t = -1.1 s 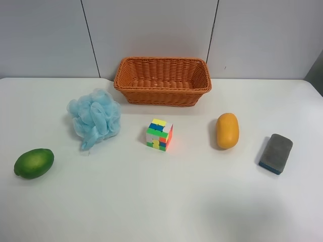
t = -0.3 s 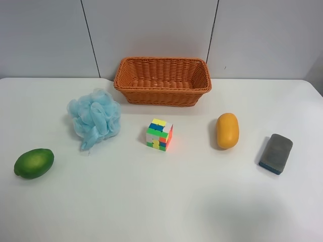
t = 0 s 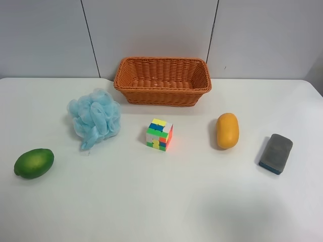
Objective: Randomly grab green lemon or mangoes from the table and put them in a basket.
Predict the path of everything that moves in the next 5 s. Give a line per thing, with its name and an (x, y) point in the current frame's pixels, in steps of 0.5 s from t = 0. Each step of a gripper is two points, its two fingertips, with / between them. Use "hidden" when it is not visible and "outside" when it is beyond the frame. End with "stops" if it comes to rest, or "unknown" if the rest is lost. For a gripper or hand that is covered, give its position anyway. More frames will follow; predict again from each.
yellow mango: (227, 131) (227, 131) (227, 131) (227, 131) (227, 131) (227, 131) (228, 133) (237, 122) (251, 98) (244, 59) (207, 53)
black gripper: outside outside (247, 93)/(292, 80) (227, 117)/(268, 109) (212, 136)/(249, 130) (209, 142)/(241, 137) (214, 141)/(236, 136) (221, 130)/(245, 125) (233, 107)/(261, 102) (227, 68)/(256, 62) (193, 61)/(216, 57)

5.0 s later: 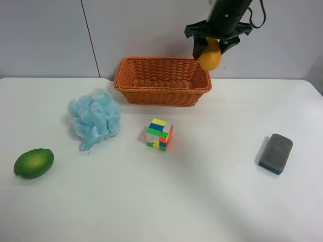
yellow mango: (209, 52) (183, 70) (182, 75) (180, 80) stops
black gripper: (195, 59)/(218, 55) (172, 74)/(190, 71) (171, 80)/(189, 76) (167, 79)/(195, 72) (185, 52)/(220, 44) (210, 29)/(251, 20) outside outside outside outside outside

